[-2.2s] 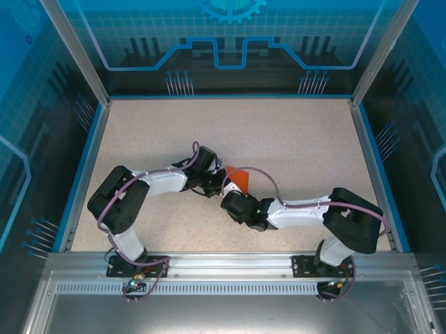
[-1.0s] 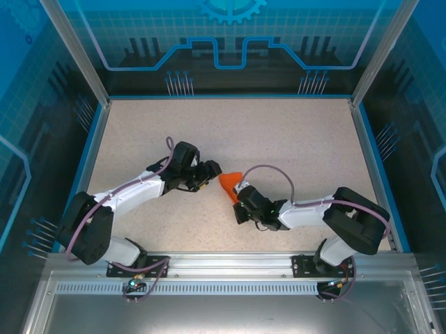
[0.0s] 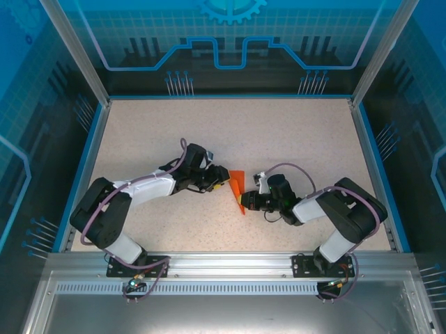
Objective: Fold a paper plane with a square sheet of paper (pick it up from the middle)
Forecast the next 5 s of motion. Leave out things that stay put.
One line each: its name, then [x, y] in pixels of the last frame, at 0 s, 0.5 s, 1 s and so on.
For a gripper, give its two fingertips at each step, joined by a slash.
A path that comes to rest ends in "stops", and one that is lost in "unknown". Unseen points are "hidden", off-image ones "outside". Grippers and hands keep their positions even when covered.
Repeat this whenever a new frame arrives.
robot's left gripper: [223, 183]/[229, 179] [234, 187]/[239, 184] [237, 185]/[243, 182] [239, 183]/[245, 180] [239, 183]/[245, 180] [237, 180]/[243, 176] [234, 181]/[241, 177] [237, 183]/[244, 179] stops

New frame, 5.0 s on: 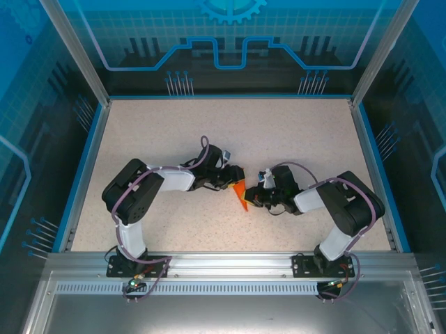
robot's right gripper: [242, 197]/[242, 197] [242, 198]/[242, 198] [242, 197]/[243, 198] [244, 198]/[244, 198] [244, 197]/[244, 197] [246, 197]/[247, 198] [249, 202]/[249, 202] [249, 205]/[251, 206] [252, 206]/[252, 207] [251, 199]/[253, 200] [244, 200]/[245, 201]

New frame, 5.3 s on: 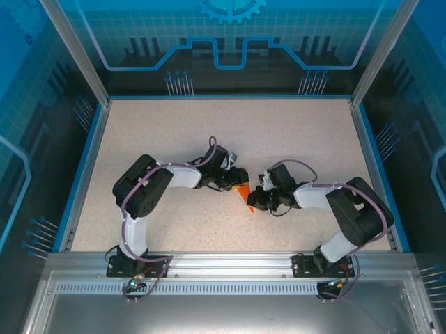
robot's right gripper: [247, 204]/[248, 204] [248, 207]/[249, 207] [252, 211]/[253, 211] [250, 202]/[250, 202] [244, 197]/[244, 197] [247, 201]/[248, 202] [252, 208]/[254, 209] [245, 197]/[248, 198] [241, 195]/[244, 196] [241, 196]/[243, 197] [244, 202]/[246, 203]

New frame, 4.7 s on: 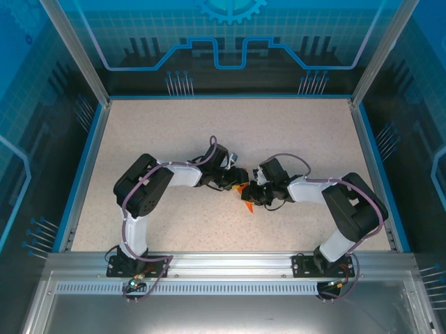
robot's left gripper: [242, 185]/[249, 182] [242, 185]/[249, 182] [242, 185]/[249, 182] [242, 185]/[249, 182] [242, 185]/[250, 181] [242, 179]/[249, 176] [240, 183]/[246, 181] [238, 182]/[244, 180] [232, 174]/[238, 172] [226, 166]/[232, 164] [227, 161]/[233, 159]
robot's right gripper: [241, 198]/[244, 199] [247, 207]/[250, 208] [248, 202]/[251, 202] [242, 196]/[245, 197] [246, 200]/[247, 200] stops

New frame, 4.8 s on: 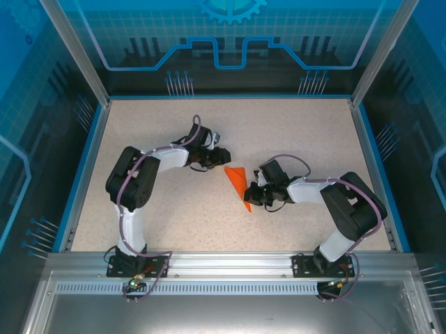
robot's left gripper: [223, 163]/[230, 161] [240, 172]/[246, 170] [236, 181]/[242, 179] stops
robot's right gripper: [245, 200]/[245, 200] [244, 200]/[244, 200] [244, 200]/[244, 200] [242, 202]/[243, 202] [236, 192]/[237, 192] [238, 196]/[240, 197] [247, 210]/[249, 211] [254, 213]/[258, 214] [245, 193]/[247, 194] [238, 190]/[239, 191] [241, 196]/[242, 197]

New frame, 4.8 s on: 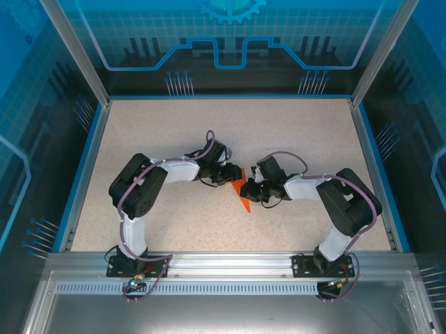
robot's left gripper: [234, 180]/[241, 178] [232, 176]/[239, 173] [230, 175]/[237, 172] [222, 169]/[230, 167] [217, 160]/[225, 157] [220, 176]/[233, 174] [227, 183]/[242, 181] [227, 184]/[241, 183] [224, 186]/[233, 185] [224, 187]/[227, 186] [224, 187]/[227, 186]
robot's right gripper: [240, 195]/[241, 195] [240, 196]/[241, 197] [240, 196]/[240, 197] [239, 196]/[240, 196] [238, 195]/[240, 196] [259, 187]/[264, 190] [263, 193]/[270, 197] [262, 194]/[269, 198] [255, 194]/[262, 197] [244, 193]/[252, 195] [240, 192]/[247, 194]

